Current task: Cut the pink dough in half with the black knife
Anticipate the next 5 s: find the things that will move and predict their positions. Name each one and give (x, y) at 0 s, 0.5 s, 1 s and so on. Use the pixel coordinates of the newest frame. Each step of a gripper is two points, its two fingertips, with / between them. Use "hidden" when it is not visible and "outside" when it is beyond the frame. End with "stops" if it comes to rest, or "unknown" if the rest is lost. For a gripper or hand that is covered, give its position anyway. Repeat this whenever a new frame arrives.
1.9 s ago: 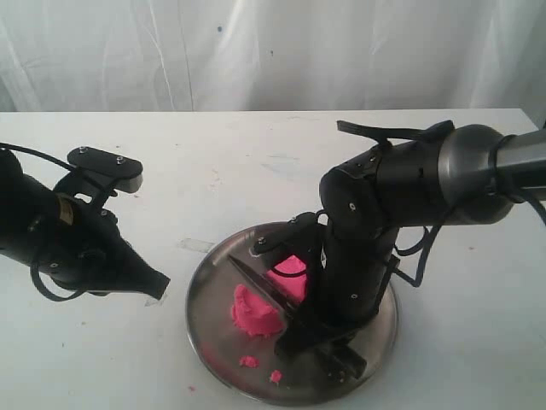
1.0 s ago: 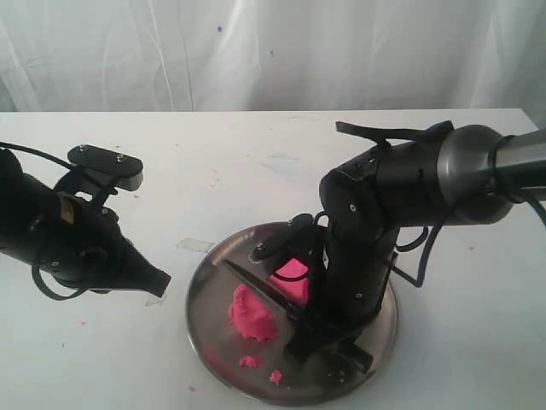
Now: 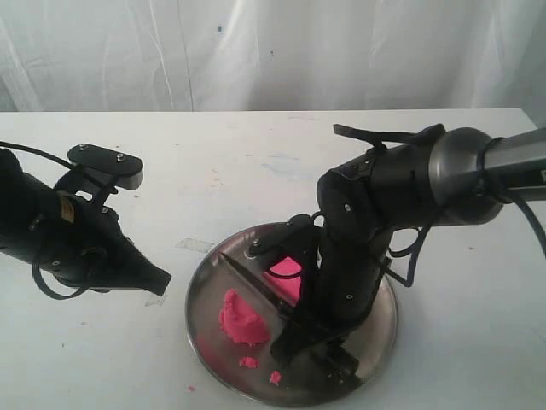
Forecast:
black knife: (292, 314) (310, 261) (316, 257) (316, 276) (316, 296) (320, 297) (323, 295) (320, 299) stops
pink dough half: (289, 277) (289, 277) (286, 279) (280, 282) (275, 285) stops
robot's left gripper: (132, 275)/(135, 276) (133, 274)/(136, 274) (134, 272)/(137, 273) (133, 272)/(137, 273) (134, 272)/(137, 273) (134, 272)/(137, 273) (134, 272)/(137, 272) (134, 271)/(138, 272) (134, 271)/(138, 272) (133, 271)/(137, 271) (78, 279)/(81, 281)
robot's right gripper: (319, 350)/(329, 339) (326, 315)/(336, 304) (351, 263)/(362, 252) (384, 281)/(397, 274) (346, 327)/(358, 320) (339, 331)/(350, 323) (348, 326)/(358, 317) (339, 321)/(359, 305) (336, 328)/(365, 307) (327, 263)/(343, 254) (505, 181)/(505, 181)

